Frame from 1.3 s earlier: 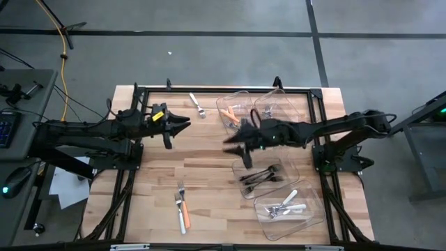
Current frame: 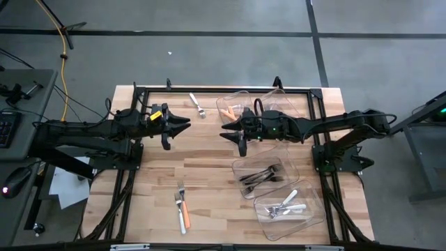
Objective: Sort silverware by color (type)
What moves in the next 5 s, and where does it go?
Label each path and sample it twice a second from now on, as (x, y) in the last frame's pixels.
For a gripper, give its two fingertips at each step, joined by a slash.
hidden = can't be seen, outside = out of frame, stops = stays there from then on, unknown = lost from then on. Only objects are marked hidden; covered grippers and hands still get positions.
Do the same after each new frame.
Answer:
white-handled fork: (197, 105) (197, 105) (197, 105) (197, 105) (197, 106) (196, 106) (194, 110) (188, 119) stops
robot's left gripper: (191, 120)/(191, 124) (191, 111)/(193, 114) (190, 94)/(193, 94) (192, 102)/(195, 102) (195, 101)/(198, 100) (200, 100)/(203, 99) (196, 109)/(199, 108) (192, 122)/(195, 122) (186, 105)/(189, 106) (183, 112)/(187, 112) (184, 121)/(188, 121)

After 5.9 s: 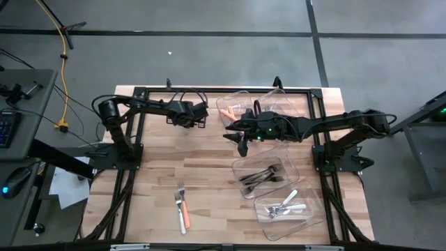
white-handled fork: (187, 121) (185, 87) (190, 101) (195, 116) (201, 120) (208, 121) (215, 122) (218, 123) (230, 121) (247, 117) (255, 149)
robot's left gripper: (187, 122)/(187, 122) (184, 95)/(184, 95) (190, 104)/(190, 104) (197, 124)/(197, 124) (205, 127)/(205, 127) (219, 131)/(219, 131) (218, 129)/(218, 129) (218, 129)/(218, 130) (196, 117)/(197, 121) (181, 112)/(181, 117) (184, 114)/(184, 118)
robot's right gripper: (224, 135)/(226, 129) (223, 132)/(225, 126) (220, 126)/(222, 120) (220, 126)/(221, 120) (215, 129)/(216, 123) (213, 123)/(214, 118) (213, 122)/(214, 118) (214, 121)/(214, 120) (233, 118)/(233, 118) (246, 116)/(246, 116) (249, 155)/(249, 155)

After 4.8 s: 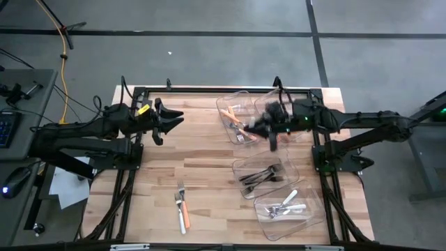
white-handled fork: (246, 129) (269, 179) hidden hidden hidden hidden hidden (281, 212) stops
robot's right gripper: (244, 127)/(244, 127) (269, 182)/(269, 182) (278, 207)/(278, 206) (283, 215)/(282, 213) (281, 216)/(280, 214) (281, 222)/(279, 212) (297, 213)/(294, 202) (279, 177)/(281, 167) (239, 141)/(241, 134) (237, 127)/(238, 118) (237, 128)/(238, 119)

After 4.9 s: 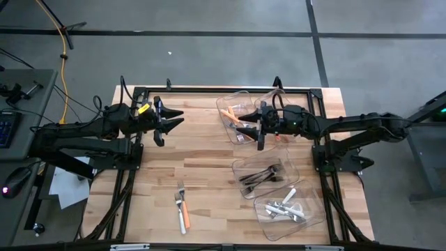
robot's left gripper: (184, 113)/(184, 118) (184, 113)/(184, 118) (184, 113)/(184, 119) (185, 118)/(186, 123) (184, 141)/(185, 144) (176, 176)/(178, 179) (174, 204)/(178, 205) (178, 215)/(178, 215) (179, 219)/(179, 219) stops

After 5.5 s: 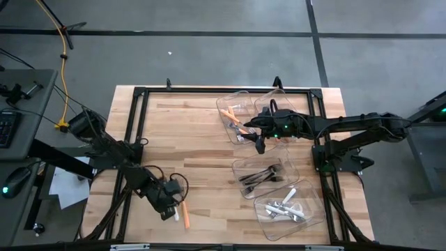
white-handled fork: (174, 202) hidden (177, 171) (176, 170) (176, 170) (176, 170) (176, 170) (174, 170) (173, 169) (171, 168) (187, 143)
robot's left gripper: (173, 204)/(173, 204) (173, 181)/(173, 181) (176, 171)/(176, 171) (178, 164)/(178, 164) (170, 158)/(175, 159) (167, 153)/(175, 156) (168, 151)/(176, 154) (172, 154)/(179, 157) (171, 155)/(172, 155) (174, 153)/(174, 153) (191, 118)/(191, 118)

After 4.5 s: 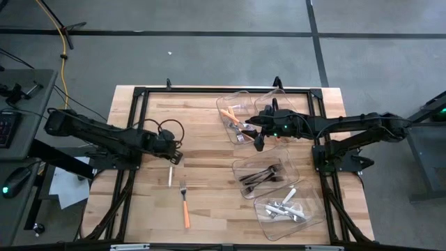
white-handled fork: (171, 168) (187, 143) (194, 134) (197, 134) (205, 134) (213, 134) (217, 134) (218, 134) (224, 132) (240, 127) (247, 129)
robot's left gripper: (174, 153)/(174, 153) (191, 118)/(191, 118) (194, 111)/(194, 112) (194, 111)/(194, 111) (196, 109)/(196, 109) (219, 114)/(219, 114) (222, 115)/(222, 115) (222, 115)/(222, 115) (215, 113)/(216, 119) (187, 113)/(189, 120) (182, 114)/(184, 118)
robot's right gripper: (242, 131)/(245, 122) (241, 129)/(245, 122) (237, 126)/(238, 117) (237, 126)/(238, 117) (236, 126)/(237, 118) (215, 136)/(216, 129) (213, 136)/(214, 131) (214, 136)/(214, 135) (220, 132)/(220, 131) (241, 126)/(241, 125) (251, 126)/(251, 125)

